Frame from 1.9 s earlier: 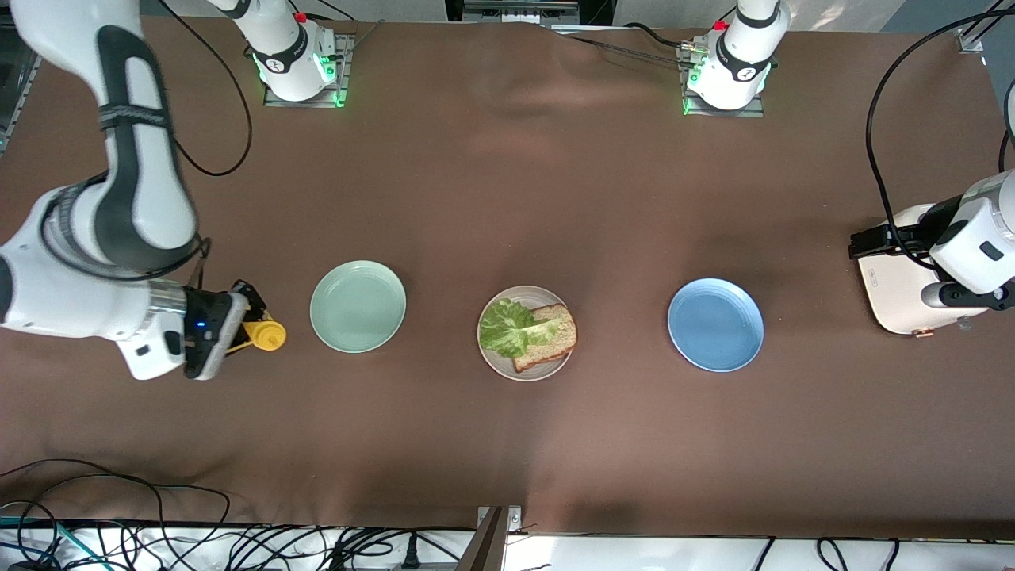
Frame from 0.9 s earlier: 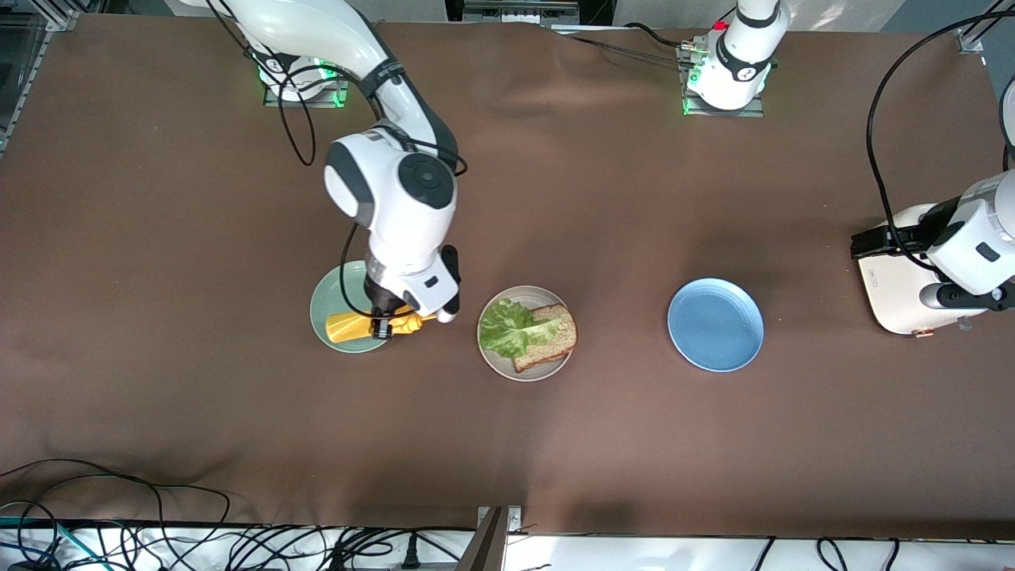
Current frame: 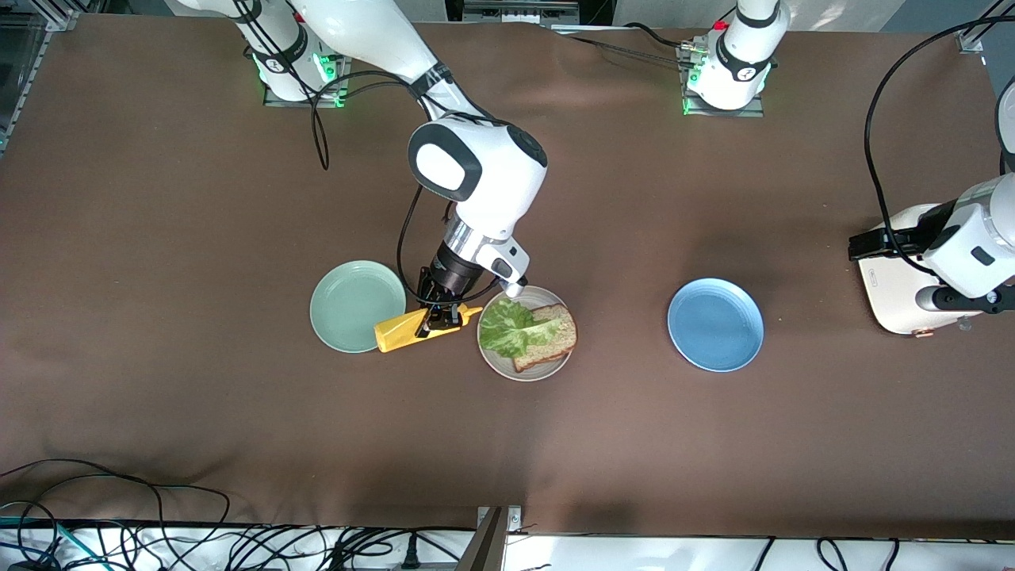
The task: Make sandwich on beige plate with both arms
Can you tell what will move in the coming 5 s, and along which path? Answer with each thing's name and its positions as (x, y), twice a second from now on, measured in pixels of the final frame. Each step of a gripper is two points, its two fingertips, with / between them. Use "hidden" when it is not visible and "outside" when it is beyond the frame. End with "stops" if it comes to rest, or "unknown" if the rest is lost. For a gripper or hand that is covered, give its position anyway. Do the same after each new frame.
yellow mustard bottle: (416, 327) (417, 324) (413, 325) (391, 327) (368, 329) (332, 325) (290, 316) (272, 291) stops
robot's left gripper: (852, 253)/(915, 253) (852, 254)/(914, 254) (850, 254)/(912, 253) (847, 255)/(908, 254) (883, 254)/(943, 248) (947, 240)/(1008, 228) (979, 225)/outside (961, 244)/(1013, 235) (956, 241)/(1009, 234) (951, 231)/(987, 226) (963, 227)/(971, 227)
robot's right gripper: (418, 337)/(417, 334) (421, 333)/(419, 329) (418, 334)/(417, 331) (410, 332)/(409, 329) (380, 332)/(381, 328) (335, 344)/(336, 340) (301, 320)/(301, 315) (290, 290)/(289, 286) (281, 288)/(281, 284) (289, 290)/(289, 286) (279, 308)/(279, 283)

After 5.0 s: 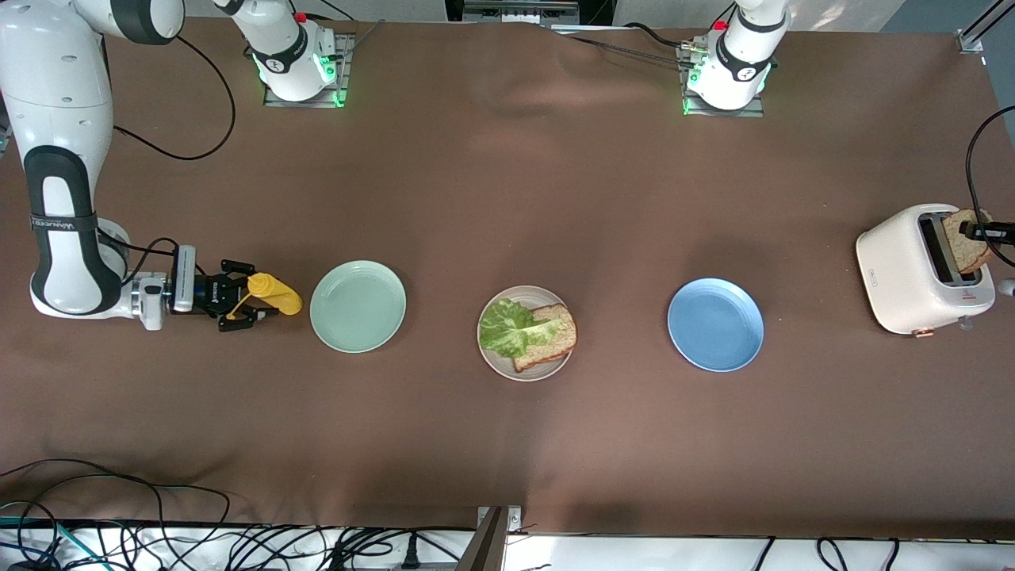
toasted bread slice: (967, 241) (977, 241) (940, 244) (843, 260) (744, 282) (642, 312) (575, 329) (538, 335) (529, 333) (521, 331) (520, 332)
robot's left gripper: (964, 227)/(971, 228) (991, 218)/(998, 219) (954, 221)/(960, 223) (851, 235)/(856, 236) (746, 258)/(751, 258) (640, 289)/(644, 289) (569, 307)/(573, 306) (537, 313)/(541, 312) (525, 312)/(529, 312) (518, 307)/(522, 307) (514, 311)/(520, 311)
robot's right gripper: (278, 309)/(278, 283) (258, 331)/(263, 290) (241, 334)/(249, 293) (187, 312)/(199, 268) (135, 287)/(163, 246) (89, 245)/(132, 215) (74, 183)/(131, 176) (79, 173)/(140, 176) (65, 191)/(126, 193) (89, 206)/(147, 206) (72, 207)/(132, 208)

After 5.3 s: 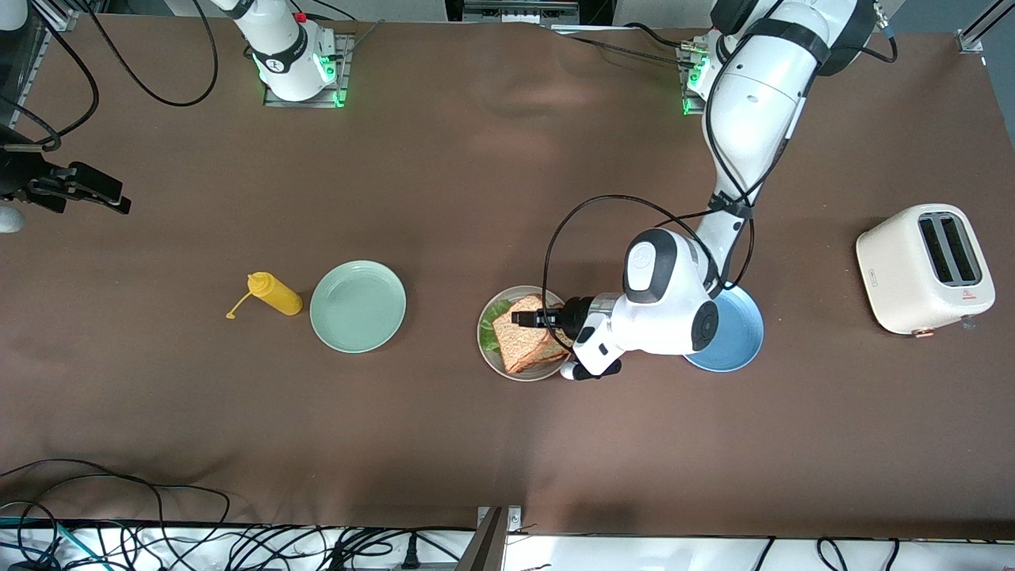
toasted bread slice: (522, 335) (532, 342) (536, 344) stops
robot's left gripper: (512, 317)/(534, 316) (531, 334)/(563, 330) (570, 341)/(603, 337) (662, 327)/(704, 326) (756, 291)/(809, 290) (808, 263)/(870, 260) (808, 253)/(870, 250) (811, 252)/(873, 248) (806, 246)/(868, 244) (799, 225)/(862, 225) (804, 226)/(867, 225)

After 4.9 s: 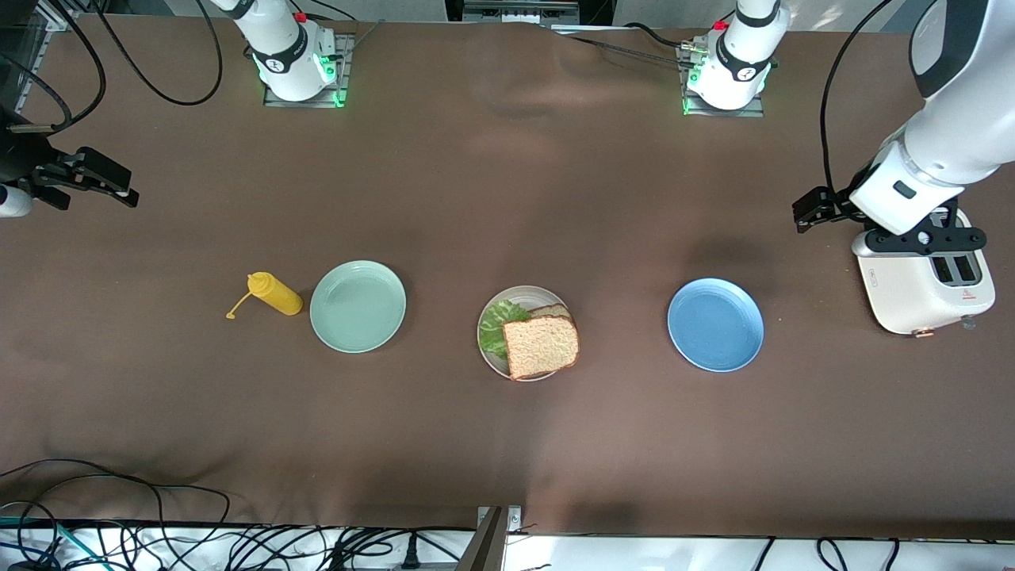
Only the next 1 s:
robot's left gripper: (801, 226)/(864, 226) (817, 209)/(883, 208) (826, 197)/(893, 195)

